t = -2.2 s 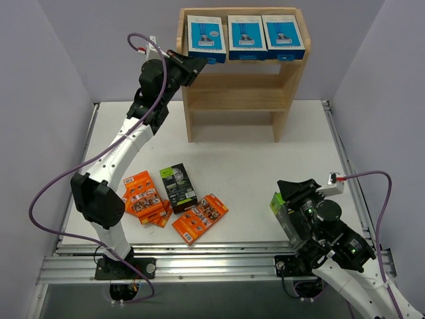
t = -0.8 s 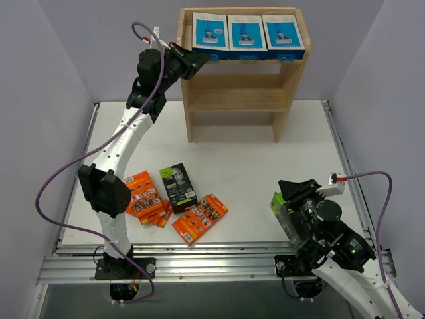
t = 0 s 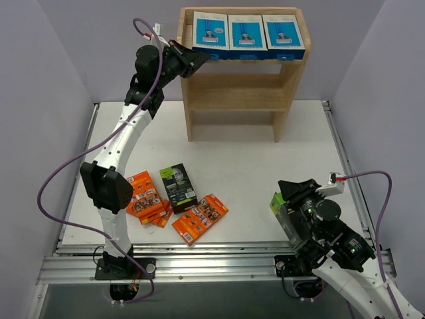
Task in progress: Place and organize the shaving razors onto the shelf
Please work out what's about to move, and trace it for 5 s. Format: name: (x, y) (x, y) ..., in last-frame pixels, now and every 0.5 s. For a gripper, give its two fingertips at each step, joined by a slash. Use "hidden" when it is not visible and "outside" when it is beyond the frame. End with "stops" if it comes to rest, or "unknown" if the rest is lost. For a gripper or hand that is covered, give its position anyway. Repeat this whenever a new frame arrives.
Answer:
robot's left gripper: (208, 55)/(208, 55) (207, 62)/(211, 57) (203, 68)/(212, 55) (194, 70)/(207, 59) (175, 40)/(196, 36) (195, 58)/(216, 57) (190, 56)/(213, 55) (188, 53)/(212, 53) (191, 53)/(215, 54) stops

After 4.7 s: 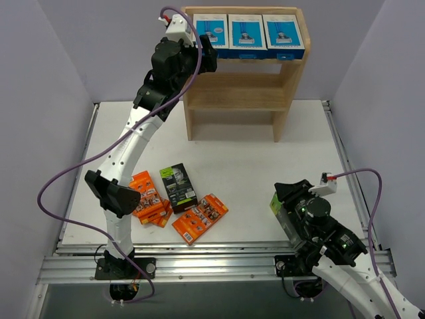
robot's left gripper: (192, 52)/(216, 52) (193, 51)/(217, 49) (192, 51)/(216, 50) (192, 52)/(216, 51) (188, 50)/(213, 49) (175, 50)/(201, 49) (143, 104)/(169, 104) (134, 154)/(158, 154) (135, 155)/(160, 157) (137, 155)/(161, 158) (139, 156)/(163, 160)
robot's right gripper: (276, 184)/(280, 186) (275, 184)/(279, 186) (275, 184)/(279, 186) (273, 182)/(281, 187) (270, 181)/(283, 189) (270, 183)/(284, 191) (259, 184)/(276, 189) (245, 190)/(263, 192) (264, 185)/(292, 190) (273, 197)/(302, 201) (272, 199)/(300, 203)

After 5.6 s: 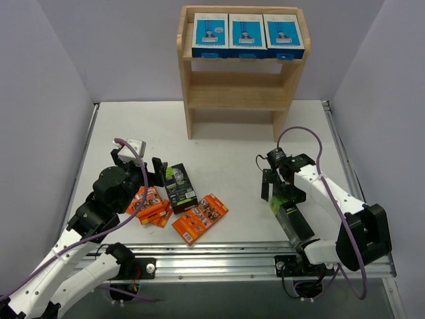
black and green razor box: (292, 220) (280, 206) (269, 192) (256, 179) (242, 168) (242, 167) (242, 167) (232, 171) (219, 176) (212, 187) (210, 204)
robot's left gripper: (141, 157)/(166, 162) (142, 157)/(167, 163) (142, 157)/(167, 163) (142, 157)/(167, 163) (144, 157)/(169, 163) (144, 158)/(169, 164) (145, 158)/(169, 164) (145, 158)/(169, 164) (157, 158)/(178, 171) (179, 151)/(192, 176) (199, 166)/(204, 189)
robot's right gripper: (268, 201)/(294, 203) (270, 200)/(285, 201) (260, 184)/(275, 185) (231, 147)/(246, 148) (234, 150)/(257, 150) (240, 171)/(263, 170) (237, 173)/(260, 171) (239, 179)/(251, 177) (230, 182)/(239, 177) (224, 206)/(226, 198) (226, 220)/(226, 210)

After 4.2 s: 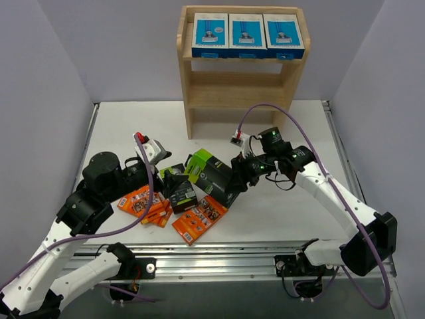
black and green razor box: (212, 178) (211, 195) (209, 211) (209, 217) (211, 220) (212, 218) (210, 214) (199, 199) (184, 179) (170, 159) (164, 143)
robot's left gripper: (172, 153)/(188, 175) (193, 155)/(201, 180) (205, 178)/(207, 202) (209, 196)/(208, 220) (209, 206)/(209, 228) (208, 202)/(209, 225) (203, 200)/(206, 222) (192, 190)/(200, 210) (170, 178)/(187, 190) (147, 168)/(165, 160) (155, 159)/(156, 144)
robot's right gripper: (225, 191)/(231, 185) (226, 213)/(227, 203) (226, 224)/(226, 214) (226, 226)/(226, 215) (229, 229)/(230, 218) (228, 225)/(229, 214) (226, 219)/(228, 205) (224, 212)/(229, 196) (226, 205)/(235, 188) (226, 190)/(241, 185) (206, 179)/(216, 182)

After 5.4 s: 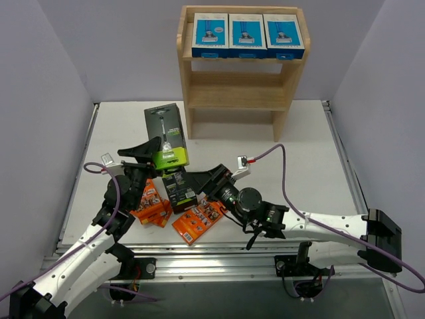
black and green razor box: (166, 136) (172, 137) (170, 135) (170, 136) (163, 142) (160, 145) (158, 146) (157, 145) (159, 147) (166, 152) (190, 154)
robot's left gripper: (163, 150)/(158, 137) (170, 153)/(163, 139) (168, 150)/(160, 136) (170, 152)/(161, 138) (169, 159)/(161, 144) (171, 161)/(164, 146) (173, 161)/(167, 147) (172, 162)/(168, 148) (174, 163)/(170, 150) (178, 170)/(174, 157) (171, 172)/(172, 159)
robot's right gripper: (183, 173)/(195, 179) (169, 167)/(183, 172) (166, 166)/(180, 169) (169, 164)/(180, 166) (172, 162)/(184, 165) (174, 159)/(185, 162) (174, 156)/(186, 160) (174, 158)/(184, 162) (177, 159)/(185, 162) (184, 169)/(191, 171) (208, 155)/(216, 158)

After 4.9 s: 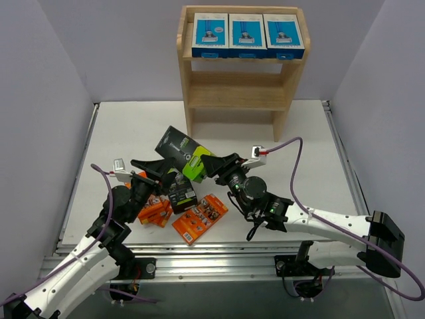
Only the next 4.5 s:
black and green razor box: (185, 154) (214, 156) (239, 133) (260, 101) (264, 91) (270, 91) (277, 88) (281, 85) stops
robot's left gripper: (175, 171)/(174, 158) (156, 172)/(165, 161) (131, 156)/(154, 153) (128, 157)/(152, 155) (129, 157)/(153, 157) (131, 158)/(155, 158) (136, 159)/(160, 161) (137, 159)/(161, 162) stops
robot's right gripper: (203, 155)/(211, 158) (224, 159)/(234, 162) (261, 133)/(273, 138) (266, 95)/(278, 99) (269, 86)/(282, 89) (270, 95)/(283, 97) (273, 100)/(286, 101) (276, 94)/(290, 96) (276, 91)/(289, 92) (277, 91)/(290, 91)

